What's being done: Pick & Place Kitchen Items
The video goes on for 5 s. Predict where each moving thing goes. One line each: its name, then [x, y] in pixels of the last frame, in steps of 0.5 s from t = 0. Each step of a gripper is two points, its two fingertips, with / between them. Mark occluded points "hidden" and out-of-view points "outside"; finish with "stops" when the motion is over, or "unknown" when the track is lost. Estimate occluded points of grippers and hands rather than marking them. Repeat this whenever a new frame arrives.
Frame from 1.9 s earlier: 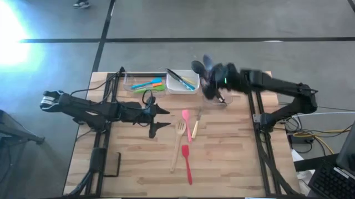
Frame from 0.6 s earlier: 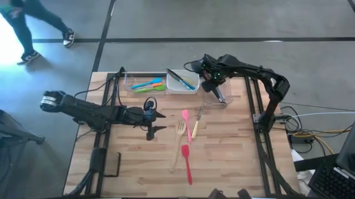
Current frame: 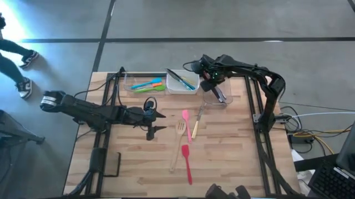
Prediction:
robot's left gripper: [166, 117]/[167, 126] [166, 117]/[167, 126] [166, 117]/[167, 126] [166, 117]/[167, 126] [168, 120]/[169, 129] [175, 125]/[176, 133] [174, 132]/[176, 141] [173, 136]/[175, 144] [172, 138]/[173, 147] [171, 142]/[172, 151] [171, 143]/[172, 152]
robot's right gripper: [214, 86]/[215, 85] [206, 80]/[211, 77] [197, 90]/[200, 86] [208, 102]/[208, 101] [221, 101]/[221, 101] [225, 99]/[225, 99] [222, 101]/[222, 101] [215, 104]/[215, 104] [205, 112]/[205, 111] [213, 115]/[213, 115] [223, 116]/[223, 116]

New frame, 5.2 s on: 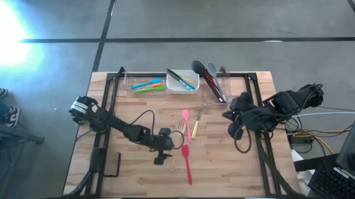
robot's left gripper: [175, 147]/[173, 157] [183, 149]/[179, 158] [188, 145]/[185, 153] [187, 146]/[183, 155] [188, 145]/[184, 155] [188, 147]/[184, 156] [186, 147]/[183, 155] [183, 154]/[183, 154] [182, 154]/[182, 154] [183, 153]/[182, 156] [186, 149]/[183, 160]
robot's right gripper: [223, 116]/[223, 115] [225, 112]/[225, 112] [228, 111]/[228, 111] [229, 111]/[229, 111] [229, 110]/[229, 110] [229, 110]/[229, 110] [229, 110]/[229, 110] [229, 110]/[229, 110] [227, 112]/[227, 112] stops

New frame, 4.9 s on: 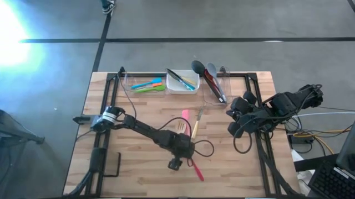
robot's left gripper: [185, 150]/[182, 160] [189, 142]/[188, 154] [190, 144]/[189, 155] [188, 148]/[187, 154] [185, 155]/[185, 156] [185, 151]/[183, 158] [188, 144]/[188, 155] [189, 141]/[191, 152] [188, 145]/[190, 155] [186, 149]/[186, 160] [185, 150]/[184, 161]

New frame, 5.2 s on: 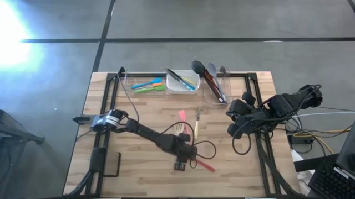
red silicone spatula: [196, 160] [196, 160] [196, 160] [196, 159] [196, 159] [196, 159] [196, 159] [196, 160] [194, 160] [189, 160] [191, 156]
robot's left gripper: [186, 152]/[185, 158] [186, 157]/[186, 158] [186, 152]/[182, 159] [189, 150]/[181, 157] [190, 151]/[182, 157] [186, 150]/[178, 156] [184, 152]/[177, 157] [182, 155]/[180, 156] [183, 154]/[182, 155] [180, 152]/[179, 153] [180, 147]/[179, 148]
robot's right gripper: [227, 114]/[227, 114] [227, 114]/[227, 114] [227, 115]/[227, 115] [226, 115]/[226, 115] [226, 115]/[226, 115] [226, 115]/[226, 115] [226, 116]/[226, 115] [225, 116]/[225, 116] [224, 116]/[224, 116] [224, 118]/[224, 118] [229, 132]/[229, 131]

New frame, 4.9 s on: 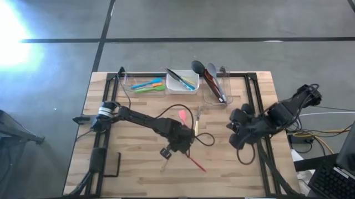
red silicone spatula: [190, 158] [193, 152] [195, 149] [196, 147] [196, 146] [198, 146] [204, 146] [215, 136] [206, 121] [194, 112] [181, 103]
robot's left gripper: [179, 149]/[179, 150] [182, 144]/[181, 145] [183, 142]/[183, 143] [184, 140]/[183, 141] [184, 140]/[183, 141] [182, 141]/[181, 142] [182, 131]/[178, 139] [177, 124]/[175, 132] [171, 100]/[172, 107] [166, 94]/[167, 101] [172, 96]/[172, 104]
robot's right gripper: [227, 126]/[227, 126] [220, 144]/[220, 144] [210, 152]/[212, 147] [206, 148]/[208, 142] [200, 156]/[201, 149] [200, 151]/[201, 150] [213, 151]/[213, 151] [217, 142]/[217, 141] [206, 125]/[206, 125] [192, 108]/[192, 108] [178, 105]/[178, 105]

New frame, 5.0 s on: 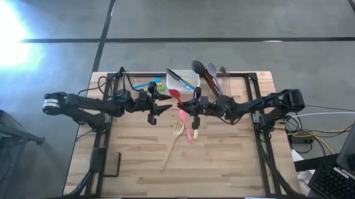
red silicone spatula: [181, 103] [170, 102] [170, 102] [167, 101] [161, 90] [153, 76] [148, 73] [148, 78] [149, 83] [149, 86] [149, 86]
robot's left gripper: [172, 96]/[172, 104] [178, 98]/[178, 105] [176, 103]/[176, 103] [176, 102]/[176, 103] [168, 88]/[168, 89] [155, 69]/[155, 69] [151, 73]/[151, 73] [150, 77]/[150, 78] [151, 83]/[151, 83] [151, 86]/[151, 86] [149, 84]/[150, 86]
robot's right gripper: [178, 105]/[178, 105] [169, 106]/[169, 106] [169, 108]/[170, 107] [178, 110]/[178, 105] [190, 118]/[190, 114] [190, 119]/[190, 117] stops

